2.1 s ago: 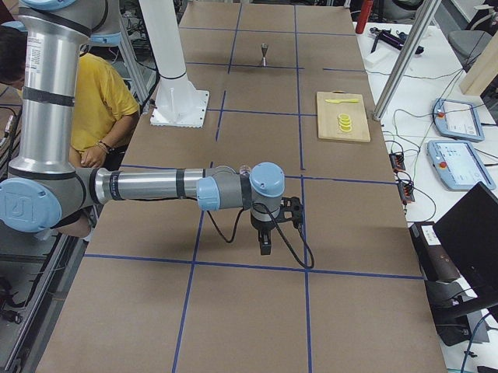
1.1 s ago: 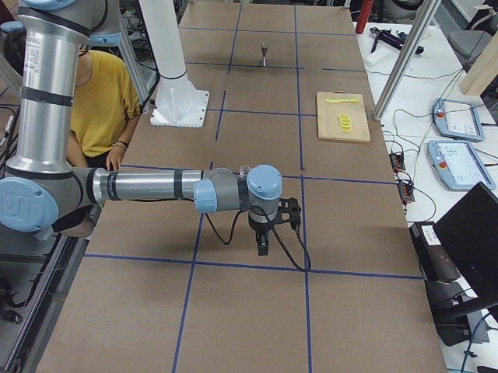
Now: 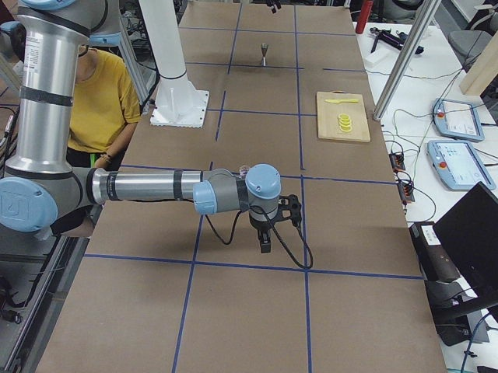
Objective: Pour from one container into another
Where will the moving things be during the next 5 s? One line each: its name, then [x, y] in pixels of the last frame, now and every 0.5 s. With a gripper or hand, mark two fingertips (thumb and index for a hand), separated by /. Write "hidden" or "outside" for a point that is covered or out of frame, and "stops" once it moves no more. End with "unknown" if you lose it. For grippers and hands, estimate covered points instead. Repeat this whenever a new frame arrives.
hand on the left: outside outside [73, 159]/[71, 163] [80, 159]/[76, 165] [89, 159]/[83, 167] [90, 160]/[85, 168] stops
robot's left gripper: [277, 16]/[272, 20] [273, 23]/[270, 27] [266, 31]/[264, 35] [259, 39]/[258, 42] [259, 41]/[258, 46] [261, 46]/[259, 52] [262, 51]/[260, 58] [262, 54]/[261, 61] [262, 59]/[261, 66] stops

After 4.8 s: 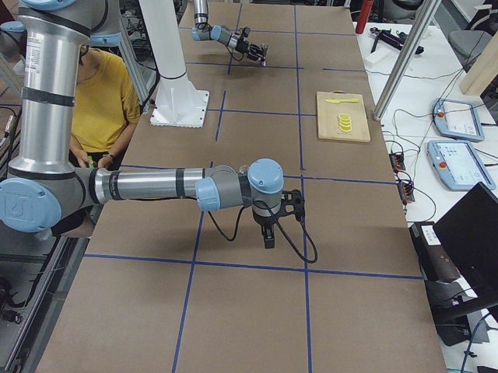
metal jigger: [265, 54] [265, 54] [265, 54] [265, 56] [266, 57] [266, 59] [266, 69] [266, 79] [265, 89] stops
hand on the left: [93, 161]/[88, 168] [92, 161]/[88, 168] [92, 160]/[87, 168] [90, 158]/[86, 166] [89, 155]/[85, 164] [87, 152]/[83, 162] outside outside outside outside outside
hand on the right: [97, 164]/[98, 170] [97, 164]/[98, 170] [97, 164]/[97, 170] [94, 162]/[93, 168] [90, 160]/[88, 165] [86, 158]/[83, 162] [89, 158]/[87, 163] [91, 158]/[91, 164] [93, 159]/[94, 165] outside outside
robot's left gripper: [263, 61]/[262, 66] [264, 60]/[262, 65] [264, 61]/[263, 64] [265, 60]/[265, 62] [269, 56]/[268, 58] [267, 66]/[266, 68] [268, 74]/[266, 76] [266, 90]/[263, 92] [267, 96]/[264, 98] stops
robot's right gripper: [264, 218]/[268, 244] [264, 219]/[268, 244] [264, 219]/[268, 244] [264, 219]/[268, 244] [264, 219]/[268, 244] [266, 213]/[272, 239] [266, 205]/[274, 228] [268, 184]/[276, 206] [261, 158]/[265, 178] [252, 144]/[252, 164] [247, 146]/[246, 165]

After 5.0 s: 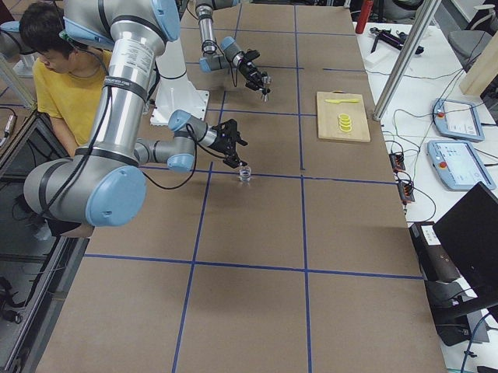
hand on the right: outside [79, 149]/[80, 157] [75, 145]/[79, 155] [76, 113]/[68, 122] [80, 64]/[51, 68] [77, 63]/[44, 64] [76, 65]/[44, 65] [78, 68]/[50, 70] [79, 71]/[55, 75] [77, 73]/[55, 76] [75, 74]/[53, 75]
robot's right gripper: [247, 146]/[247, 165] [238, 149]/[239, 166] [237, 156]/[238, 172] [238, 159]/[238, 174] [240, 160]/[240, 174] [243, 164]/[243, 179] [247, 167]/[246, 181] stops

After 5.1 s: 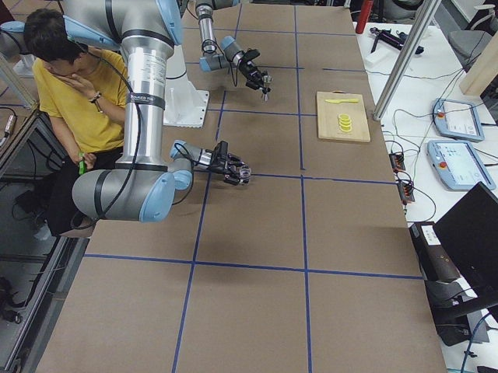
small clear glass cup: [245, 173] [245, 173] [245, 173] [248, 155] [252, 133] [256, 115] [259, 103] [263, 92] [266, 82] [267, 79] [267, 76]
hand on the right: [74, 75]/[53, 75] [75, 78]/[56, 77] [77, 82]/[59, 80] [78, 83]/[61, 80] [78, 85]/[62, 81] [78, 85]/[62, 81] [76, 84]/[62, 79] [74, 83]/[62, 78] [72, 83]/[62, 78] [69, 84]/[61, 81] [65, 91]/[58, 88]
robot's right gripper: [249, 169]/[248, 182] [250, 171]/[249, 181] [250, 172]/[250, 180] [251, 161]/[251, 170] [255, 137]/[256, 145] [260, 110]/[262, 118] [263, 94]/[265, 101] [265, 88]/[267, 94] [270, 83]/[272, 89] [269, 81]/[272, 85] [268, 79]/[272, 82]

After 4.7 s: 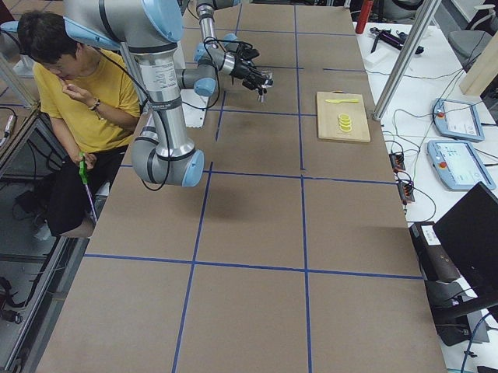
green-handled reacher stick: [88, 187] [88, 187] [88, 187] [87, 188] [85, 189] [84, 192] [83, 196] [82, 199] stops
hand on the left: [87, 157]/[90, 168] [87, 157]/[90, 168] [87, 157]/[90, 168] [85, 157]/[89, 166] [83, 158]/[87, 165] [83, 161]/[87, 169] [83, 164]/[88, 174] [83, 166]/[88, 177] stops
hand on the right: [68, 85]/[61, 82] [64, 94]/[56, 92] [60, 105]/[52, 104] [69, 127]/[62, 132] [79, 150]/[72, 159] [87, 167]/[82, 178] [91, 173]/[87, 184] stops
robot's right gripper: [269, 81]/[272, 84] [268, 77]/[272, 79] [267, 76]/[271, 77] [267, 77]/[271, 78] [266, 78]/[271, 77] [266, 77]/[271, 76] stops

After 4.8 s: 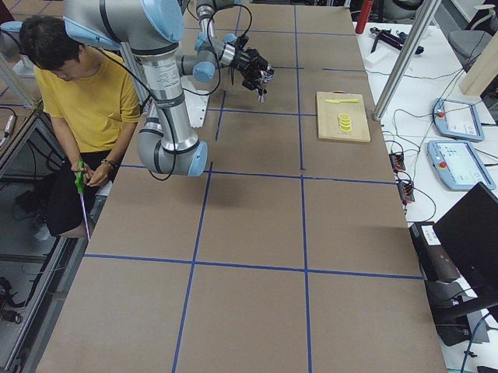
metal jigger: [262, 90] [262, 90] [262, 90] [262, 90] [262, 90] [262, 90] [262, 89] [263, 87] [265, 77] [267, 63] [268, 48]
small clear glass cup: [268, 73] [268, 73] [268, 73] [268, 73] [268, 73] [267, 73] [267, 73] [267, 72] [266, 84] [265, 94] [264, 101]
hand on the right: [91, 175]/[88, 185] [91, 175]/[88, 185] [92, 175]/[88, 185] [92, 176]/[88, 186] [95, 180]/[95, 193] [95, 180]/[95, 192] [94, 179]/[91, 190] [93, 177]/[88, 186] [94, 178]/[92, 190] stops
robot's left gripper: [264, 97]/[260, 99] [264, 97]/[260, 99] [264, 97]/[260, 98] [264, 97]/[260, 98] [264, 97]/[260, 98] [264, 97]/[260, 98] [264, 97]/[260, 98] [265, 94]/[261, 96] [267, 87]/[264, 88] [270, 73]/[267, 74] [271, 56]/[268, 58]
robot's right gripper: [268, 79]/[273, 74] [269, 80]/[274, 74] [270, 80]/[275, 73] [270, 79]/[275, 73] [270, 79]/[275, 72] [269, 77]/[274, 71] [268, 74]/[273, 71] [269, 74]/[273, 73] [268, 84]/[272, 87] [267, 100]/[270, 105] [267, 108]/[269, 115]

